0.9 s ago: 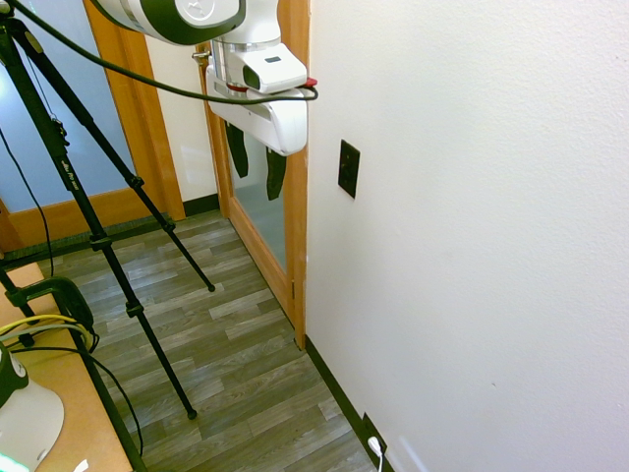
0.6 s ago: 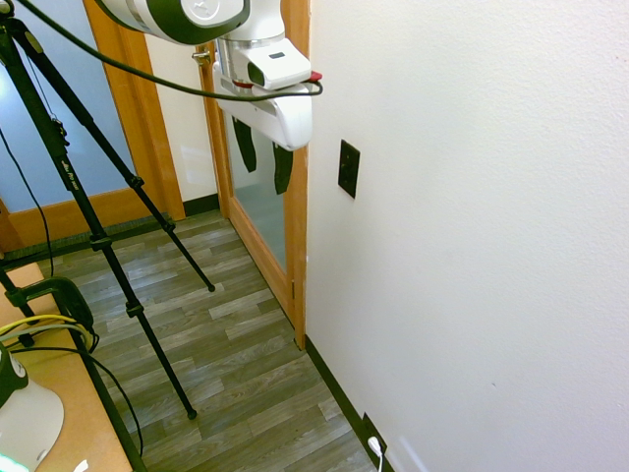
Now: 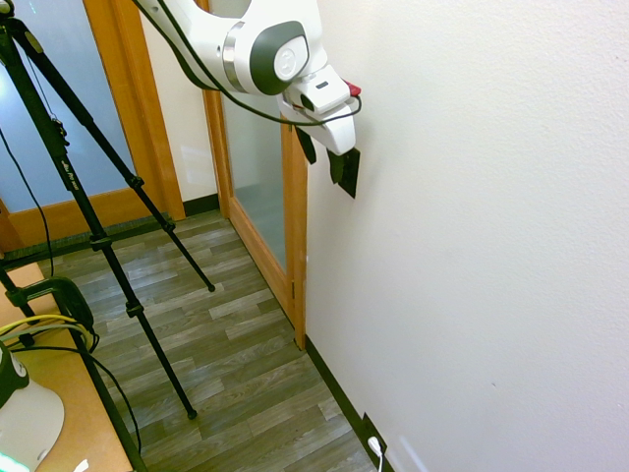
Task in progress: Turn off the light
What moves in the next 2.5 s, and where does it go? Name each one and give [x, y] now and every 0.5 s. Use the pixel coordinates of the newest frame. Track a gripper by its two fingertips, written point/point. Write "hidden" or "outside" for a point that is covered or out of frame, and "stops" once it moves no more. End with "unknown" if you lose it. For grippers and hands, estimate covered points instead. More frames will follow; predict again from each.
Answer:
gripper: [336, 177]/[314, 161] [346, 170]/[325, 154] [347, 169]/[335, 160] [345, 165]/[342, 163] [343, 167]/[343, 167] [343, 171]/[343, 171]

